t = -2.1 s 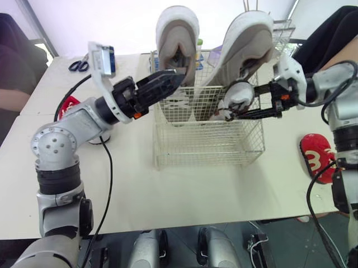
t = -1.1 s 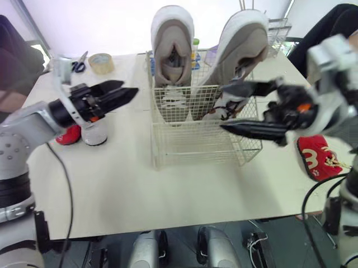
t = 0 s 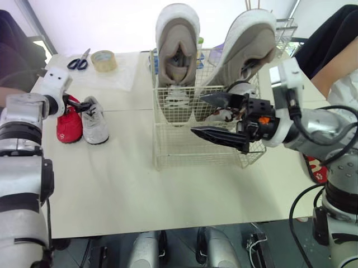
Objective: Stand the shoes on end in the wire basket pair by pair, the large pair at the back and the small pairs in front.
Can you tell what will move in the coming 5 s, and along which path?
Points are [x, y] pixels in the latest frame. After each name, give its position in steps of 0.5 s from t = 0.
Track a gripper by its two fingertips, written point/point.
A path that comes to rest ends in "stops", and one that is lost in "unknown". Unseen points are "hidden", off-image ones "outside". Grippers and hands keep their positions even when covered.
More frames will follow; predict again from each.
small white shoe: [95, 121] [95, 121] [95, 121] [98, 96] [101, 65] [105, 34] [127, 41] [155, 58] [177, 75] [175, 90] [174, 105]
left gripper: [86, 108]/[92, 103] [86, 112]/[94, 108] [87, 114]/[94, 111] [83, 84]/[92, 82] [78, 46]/[89, 45] [73, 8]/[86, 8] [99, 16]/[111, 18] [133, 36]/[144, 40] [161, 56]/[171, 61] [161, 77]/[170, 82] [162, 98]/[169, 103]
right gripper: [199, 98]/[190, 130] [200, 97]/[190, 129] [202, 98]/[192, 129] [211, 99]/[203, 129] [223, 99]/[216, 128] [234, 100]/[229, 127] [238, 100]/[233, 127] [241, 100]/[235, 127] [243, 99]/[237, 127] stops

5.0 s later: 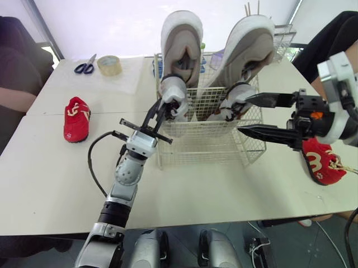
small red shoe: [321, 159] [321, 159] [321, 159] [321, 159] [321, 159] [321, 159] [321, 159] [319, 157] [331, 98] [302, 36] [216, 73]
left gripper: [162, 98]/[169, 103] [146, 94]/[178, 109] [123, 86]/[152, 104] [140, 103]/[147, 120] [174, 101]/[171, 121] [184, 108]/[182, 129] [182, 111]/[183, 132] [182, 110]/[186, 130] [181, 100]/[186, 116] [175, 76]/[179, 84] [167, 70]/[173, 71]
right gripper: [244, 99]/[237, 129] [239, 100]/[232, 130] [237, 100]/[230, 127] [289, 98]/[274, 119] [356, 136]/[326, 144] [357, 166]/[325, 164] [351, 170]/[318, 169] [338, 167]/[313, 166] [328, 162]/[317, 162] outside [248, 76]/[238, 96]

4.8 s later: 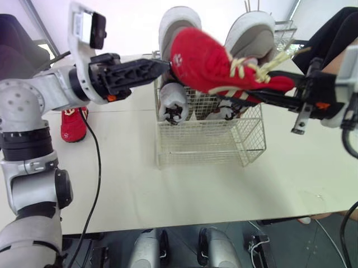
small red shoe: [225, 68] [202, 82] [206, 86] [211, 71] [217, 56] [223, 41] [220, 46] [256, 68] [270, 116] [259, 125] [248, 134]
left gripper: [167, 63]/[171, 65] [168, 80]/[176, 79] [172, 82]/[180, 81] [176, 74]/[184, 71] [180, 66]/[188, 60] [183, 58]/[192, 50] [183, 61]/[192, 57] [168, 79]/[173, 84] [163, 74]/[169, 81] [166, 73]/[173, 80] [168, 71]/[177, 79]
right gripper: [255, 74]/[244, 92] [238, 80]/[228, 102] [241, 77]/[225, 103] [237, 66]/[225, 80] [233, 55]/[225, 58] [229, 45]/[225, 35] [231, 47]/[225, 41] [262, 65]/[257, 69] [282, 99]/[280, 117] [268, 107]/[267, 129] [255, 116]/[255, 141]

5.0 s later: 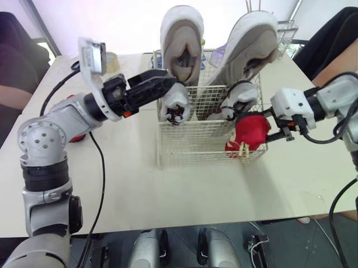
small red shoe: [248, 134] [245, 129] stops
small red shoe: [74, 119] [74, 119] [71, 119] [71, 119] [71, 119] [70, 119] [77, 119] [92, 96] [109, 60] [127, 45] [150, 56]
left gripper: [168, 71]/[177, 79] [168, 73]/[177, 82] [97, 67]/[117, 70] [66, 91]/[75, 89] [60, 110]/[65, 106] [64, 116]/[73, 118] [73, 115]/[79, 121] [84, 94]/[90, 97] [96, 59]/[104, 58] [109, 40]/[119, 38] [125, 55]/[138, 55]
right gripper: [255, 116]/[255, 141] [256, 100]/[261, 135] [233, 65]/[247, 115] [215, 82]/[219, 123] [206, 85]/[205, 124] [205, 82]/[203, 119] [207, 81]/[204, 118] [209, 86]/[207, 122] [211, 94]/[212, 129] [217, 97]/[217, 131] [213, 90]/[213, 122]

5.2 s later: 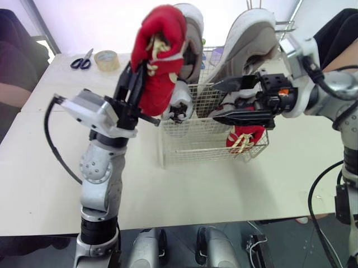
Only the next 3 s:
small white shoe: [231, 103] [231, 103] [231, 103] [231, 103] [231, 103] [223, 102] [228, 102]
small red shoe: [244, 129] [244, 129] [244, 129] [244, 129] [244, 129] [235, 127] [241, 127]
small red shoe: [159, 60] [178, 85] [190, 107] [192, 122] [189, 130] [185, 137] [193, 136]
left gripper: [131, 60]/[145, 61] [153, 84]/[165, 88] [168, 107]/[179, 111] [175, 121]/[183, 128] [173, 132]/[180, 138] [155, 133]/[185, 149] [105, 126]/[139, 142]
right gripper: [211, 87]/[212, 118] [213, 89]/[215, 119] [223, 85]/[224, 116] [227, 82]/[228, 114] [225, 80]/[226, 112] [219, 79]/[220, 111] [219, 83]/[222, 113]

